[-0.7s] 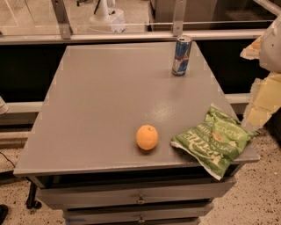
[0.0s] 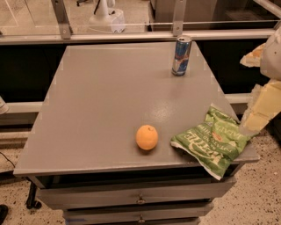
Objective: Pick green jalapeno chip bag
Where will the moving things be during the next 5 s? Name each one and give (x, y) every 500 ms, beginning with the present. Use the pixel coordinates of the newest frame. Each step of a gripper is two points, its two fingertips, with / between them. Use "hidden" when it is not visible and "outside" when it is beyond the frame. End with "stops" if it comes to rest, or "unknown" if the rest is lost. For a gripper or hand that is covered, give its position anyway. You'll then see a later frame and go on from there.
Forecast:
green jalapeno chip bag: (215, 141) (215, 141) (215, 141) (214, 142) (209, 144) (204, 148) (203, 152) (202, 151) (209, 136) (221, 115) (240, 93)
robot gripper: (241, 61)/(244, 132) (237, 79)/(234, 144) (232, 96)/(225, 156) (224, 112)/(214, 164) (210, 126)/(202, 165) (198, 138)/(191, 163) (194, 151)/(191, 160) (194, 148)/(191, 156) (202, 130)/(198, 138) (216, 106)/(212, 114) (237, 85)/(232, 92)

